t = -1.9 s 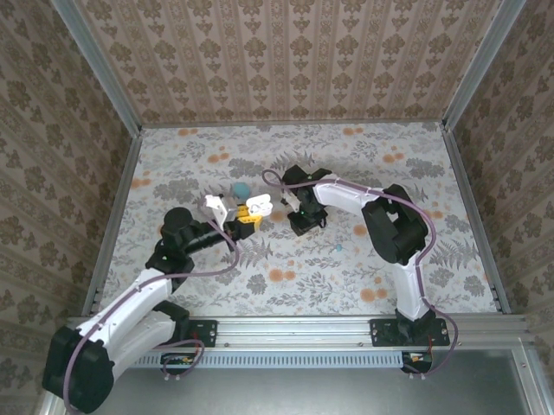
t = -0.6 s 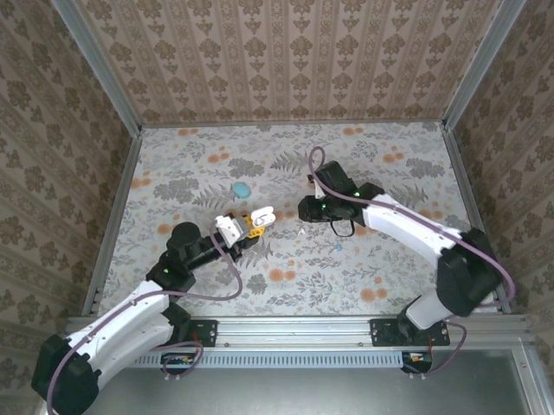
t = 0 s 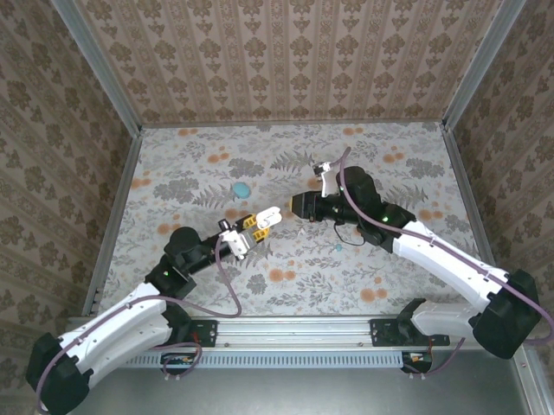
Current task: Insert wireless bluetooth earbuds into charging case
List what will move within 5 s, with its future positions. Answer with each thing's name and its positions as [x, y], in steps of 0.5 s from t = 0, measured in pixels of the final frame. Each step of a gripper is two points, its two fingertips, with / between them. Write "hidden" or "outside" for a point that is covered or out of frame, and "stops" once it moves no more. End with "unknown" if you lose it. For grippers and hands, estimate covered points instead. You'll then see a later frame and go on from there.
robot's right gripper: [288, 200]/[295, 199] [288, 196]/[294, 194] [282, 211]/[289, 209] [272, 218]/[281, 215] [273, 214]/[284, 211] [267, 221]/[278, 219] [263, 221]/[273, 219] [267, 221]/[268, 221] [270, 221]/[272, 221] [272, 218]/[274, 218] [281, 216]/[282, 215]

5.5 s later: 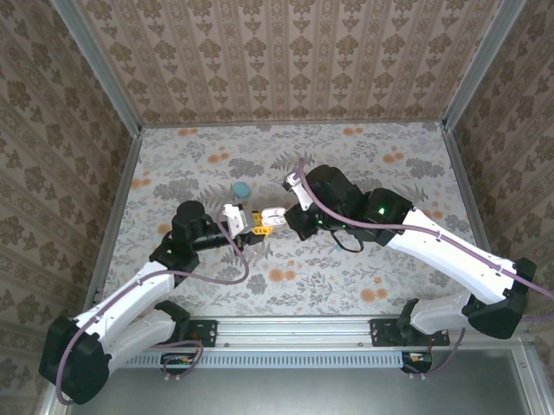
white charging case: [274, 217] [276, 223] [276, 226] [275, 228] [276, 230] hidden hidden [277, 237] [276, 233] [265, 218] [251, 205]
white earbud: hidden [287, 214] [287, 219] hidden hidden hidden hidden hidden hidden [272, 222] [258, 208]
robot's left gripper: [271, 220]/[272, 226] [272, 225]/[273, 231] [274, 229]/[274, 235] [273, 232]/[273, 237] [273, 235]/[273, 240] [273, 235]/[273, 240] [274, 238]/[274, 243] [275, 241]/[274, 246] [275, 243]/[274, 247] [265, 220]/[266, 225] [243, 211]/[247, 214]
robot's right gripper: [286, 214]/[287, 213] [288, 217]/[289, 215] [287, 220]/[288, 218] [289, 227]/[290, 224] [286, 229]/[287, 225] [286, 233]/[286, 228] [286, 237]/[286, 233] [285, 244]/[283, 239] [285, 247]/[279, 225] [291, 227]/[298, 196] [298, 217]/[317, 213]

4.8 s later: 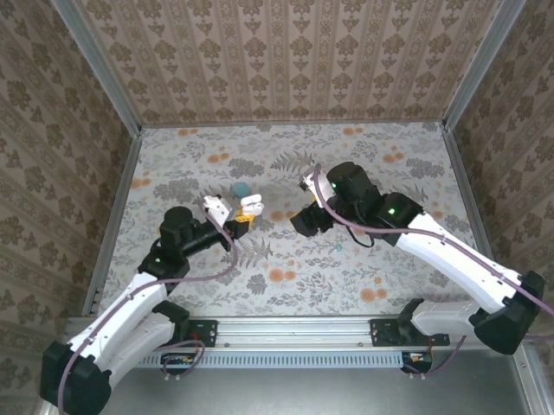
white charging case: [252, 205] [250, 206] [248, 206] [247, 207] [248, 208] [249, 209] [251, 208] [258, 203] [267, 196] [270, 193] [271, 192]
white earbud: [259, 207] [257, 208] [255, 208] [254, 209] [255, 209] [256, 210] [258, 210] [265, 205] [273, 201] hidden hidden
robot's left gripper: [249, 211]/[253, 214] [241, 209]/[245, 212] [243, 211]/[246, 214] [245, 213]/[248, 216] [246, 214]/[249, 217] [246, 214]/[250, 218] [248, 215]/[251, 218] [259, 209]/[262, 213] [267, 201]/[270, 205] [269, 196]/[272, 200] [271, 196]/[274, 199]
robot's right gripper: [292, 216]/[310, 198] [294, 233]/[310, 236] [294, 236]/[307, 241] [292, 229]/[304, 232] [293, 229]/[305, 231] [296, 227]/[302, 228] [303, 214]/[309, 215] [286, 189]/[292, 188] [276, 183]/[282, 181] [271, 184]/[277, 183] [268, 187]/[273, 186]

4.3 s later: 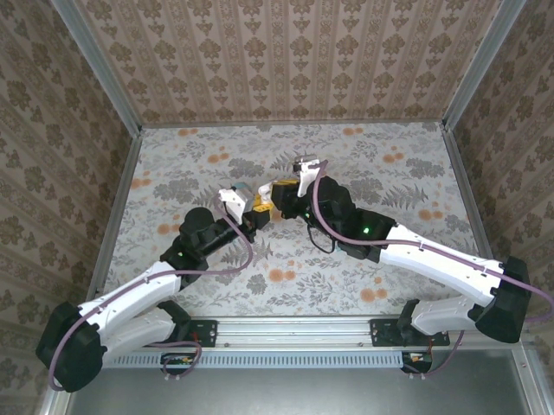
robot's right gripper: [272, 184]/[278, 182] [268, 187]/[273, 186] [267, 188]/[272, 187] [266, 191]/[271, 190] [265, 191]/[269, 190] [265, 191]/[269, 190] [264, 191]/[268, 189] [258, 200]/[264, 196] [261, 200]/[266, 196] [268, 202]/[273, 199] [269, 199]/[274, 196]

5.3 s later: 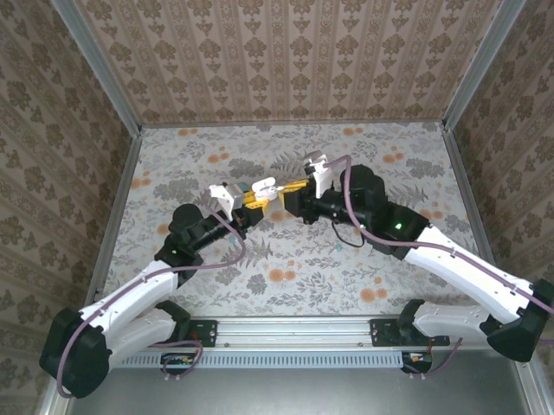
white charging case: [265, 189] [274, 205] [278, 209] [278, 211] [278, 214] [278, 214] [278, 214] [278, 214] [278, 215] [281, 215] [286, 214]
white earbud: [273, 192] [280, 209] hidden hidden hidden hidden hidden hidden hidden [288, 218] [293, 216]
white earbud: [278, 188] [280, 204] [276, 212] [275, 213] [274, 215] hidden hidden hidden [272, 217] [275, 217] [280, 215]
robot's left gripper: [264, 195]/[267, 199] [273, 209]/[274, 214] [276, 213]/[277, 217] [277, 216]/[278, 221] [278, 219]/[279, 223] [278, 221]/[279, 226] [278, 220]/[279, 224] [277, 219]/[278, 223] [276, 218]/[277, 223] [279, 219]/[279, 224] [283, 217]/[284, 222]
robot's right gripper: [279, 191]/[283, 188] [281, 206]/[284, 202] [277, 213]/[280, 209] [278, 212]/[280, 208] [277, 216]/[279, 212] [273, 221]/[277, 213] [271, 222]/[278, 210] [268, 218]/[278, 204] [281, 195]/[293, 185] [293, 187]/[296, 187] [281, 197]/[283, 197]

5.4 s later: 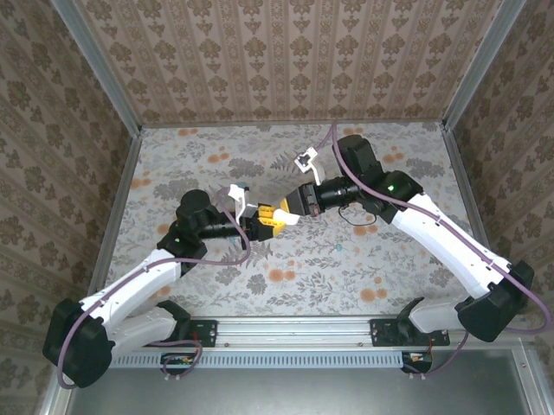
white charging case: [287, 217] [247, 183] [195, 213] [211, 210] [211, 210] [211, 209] hidden hidden hidden [211, 209] [211, 209]
light blue charging case: [241, 189] hidden [241, 189] [241, 189] hidden hidden hidden hidden hidden [289, 233] hidden
robot's left gripper: [284, 216]/[284, 221] [246, 187]/[249, 189] [194, 218]/[196, 216] [212, 218]/[215, 216] [198, 213]/[210, 204] [187, 210]/[202, 202] [185, 212]/[200, 203] [208, 214]/[224, 210] [235, 222]/[252, 221] [273, 227]/[291, 231] [285, 231]/[300, 240]
robot's right gripper: [280, 206]/[281, 205] [297, 200]/[308, 196] [262, 215]/[276, 208] [237, 200]/[253, 192] [237, 191]/[253, 182] [231, 192]/[247, 182] [236, 193]/[244, 189] [276, 216]/[286, 215] [275, 233]/[293, 235] [314, 216]/[333, 222] [327, 218]/[345, 224]

